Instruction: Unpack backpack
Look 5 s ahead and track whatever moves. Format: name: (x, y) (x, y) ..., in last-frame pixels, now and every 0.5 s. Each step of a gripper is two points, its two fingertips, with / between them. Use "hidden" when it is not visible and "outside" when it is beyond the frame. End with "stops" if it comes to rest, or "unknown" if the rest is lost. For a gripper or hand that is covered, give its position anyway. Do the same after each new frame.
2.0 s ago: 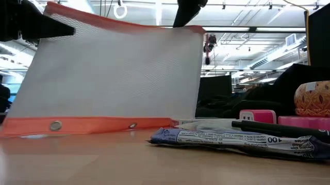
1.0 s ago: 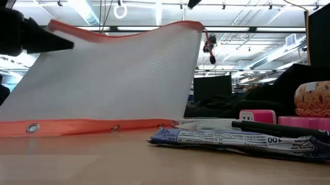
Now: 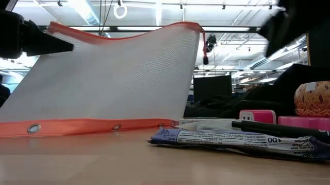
white mesh pouch with orange trim: (105, 82) (105, 82) (105, 82) (105, 82) (104, 82) (102, 81) (97, 80) (82, 82) (102, 72) (104, 69) (95, 69)
round orange patterned tin: (317, 99) (317, 99) (316, 100) (316, 81) hidden (178, 11) (178, 20) (179, 17) (178, 8) (176, 3) (173, 1)
pink plastic container: (308, 126) (308, 126) (307, 126) (319, 128) stops
robot's left gripper: (74, 47)/(74, 47) (74, 47)/(74, 47) (74, 47)/(74, 47) (74, 47)/(74, 47) (74, 47)/(74, 47) (74, 44)/(74, 44) (75, 41)/(75, 41) (80, 41)/(80, 41) outside outside outside
robot's right gripper: (275, 50)/(267, 56) outside/(294, 91) outside/(302, 130) (324, 83)/(295, 96) outside (162, 19)/(164, 32) (163, 29)/(166, 40) (166, 19)/(166, 36) (162, 5)/(162, 24) (168, 15)/(162, 41) outside/(149, 12)

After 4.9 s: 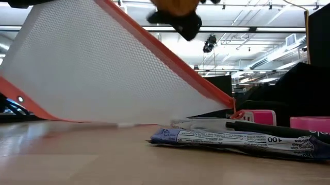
white mesh pouch with orange trim: (95, 69) (92, 68) (86, 69) (86, 68) (88, 66) (88, 64) (89, 63) (91, 63) (90, 64) stops
round orange patterned tin: (175, 0) (160, 8) (154, 6) (150, 11) (147, 18) (152, 22) (160, 28) (166, 21) (172, 15) (178, 10) (163, 17)
robot's right gripper: outside/(151, 17) outside/(141, 30) outside/(134, 27) outside/(133, 31) (127, 12)/(130, 36) (132, 30)/(135, 47) (146, 44)/(141, 54) (160, 42)/(148, 43) (167, 45)/(149, 36) (174, 43)/(151, 25) (155, 20)/outside

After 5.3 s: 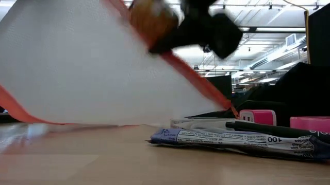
white mesh pouch with orange trim: (88, 64) (88, 62) (88, 64) (88, 64) (87, 65) (79, 64) (75, 64) (78, 65) (86, 67) (86, 68) (88, 66)
round orange patterned tin: (154, 22) (149, 7) (172, 0) (154, 0) (153, 11) (155, 19) (155, 17) (157, 12) (162, 5) (162, 0) (156, 0)
robot's right gripper: (145, 50)/(126, 23) (140, 36)/(127, 10) (159, 24)/outside (134, 25)/outside (141, 41)/(125, 12) (150, 48)/(136, 22) (145, 40)/(134, 15) (149, 32)/(137, 7) (149, 31)/(137, 6) (145, 12)/outside (139, 25)/(128, 3)

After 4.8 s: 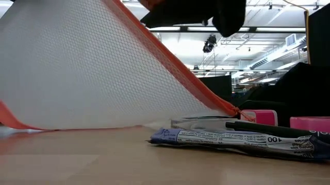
white mesh pouch with orange trim: (86, 68) (92, 63) (106, 60) (116, 56) (115, 52) (114, 48) (112, 45) (111, 41) (97, 41) (85, 43) (87, 43)
round orange patterned tin: (158, 0) (152, 0) hidden hidden (141, 0) (140, 4) (139, 9) (138, 14) (136, 15) (123, 74) (123, 90)
robot's right gripper: (141, 20)/outside (136, 20)/outside (135, 7)/outside (133, 3)/outside (130, 16)/outside (136, 30)/(132, 11) (139, 38)/(137, 20) (134, 44)/(132, 28) (123, 36)/(120, 20) (123, 38)/(121, 22) (140, 33)/(136, 17)

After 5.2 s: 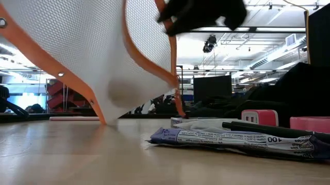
white mesh pouch with orange trim: (89, 43) (94, 43) (97, 43) (95, 44) (95, 44) (93, 45) (91, 45) (85, 47) (94, 39) (120, 32) (133, 53)
round orange patterned tin: (125, 91) (124, 95) (128, 96) (124, 95) (124, 95) (119, 91) (113, 87) (116, 80) (125, 49) (142, 31) (162, 77)
purple wrapped snack bar: (242, 144) (242, 144) (242, 144) (242, 144) (242, 144) (242, 144) (242, 144) (242, 144) (275, 156) (324, 174) (324, 174)
black pen: (280, 132) (280, 132) (280, 132) (280, 132) (280, 132) (280, 132) (280, 132) (280, 132) (284, 136) (290, 143) (290, 143)
small white fabric bag: (217, 127) (217, 127) (217, 127) (217, 127) (217, 127) (217, 127) (217, 127) (217, 127) (221, 129) (227, 131) (227, 131)
robot's left gripper: outside outside outside outside outside outside outside outside outside (86, 10)/(86, 10) (73, 8)/(73, 8)
robot's right gripper: (164, 35)/(157, 23) (200, 74)/(193, 67) (187, 82)/(182, 87) (166, 91)/(163, 101) (158, 92)/(158, 103) (135, 107)/(139, 119) (125, 111)/(126, 112) (109, 19)/(109, 19) outside outside outside

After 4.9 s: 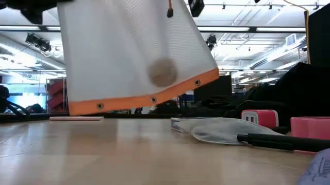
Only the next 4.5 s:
white mesh pouch with orange trim: (131, 50) (137, 64) (123, 63) (121, 71) (121, 76) (116, 79) (107, 85) (103, 88) stops
round orange patterned tin: (162, 73) (162, 93) (142, 92) (142, 100) (146, 106) (146, 108) stops
robot's left gripper: outside (73, 36)/(73, 36) (73, 4)/(73, 4) (68, 57)/(68, 57) (69, 55)/(69, 55) (71, 56)/(71, 56) (71, 58)/(71, 58) stops
robot's right gripper: outside outside outside (171, 24)/(171, 24) (171, 27)/(171, 33) (185, 32)/(182, 50) (213, 57)/(205, 64) (209, 59)/(205, 65) (218, 111)/(208, 110) (211, 124)/(198, 120)

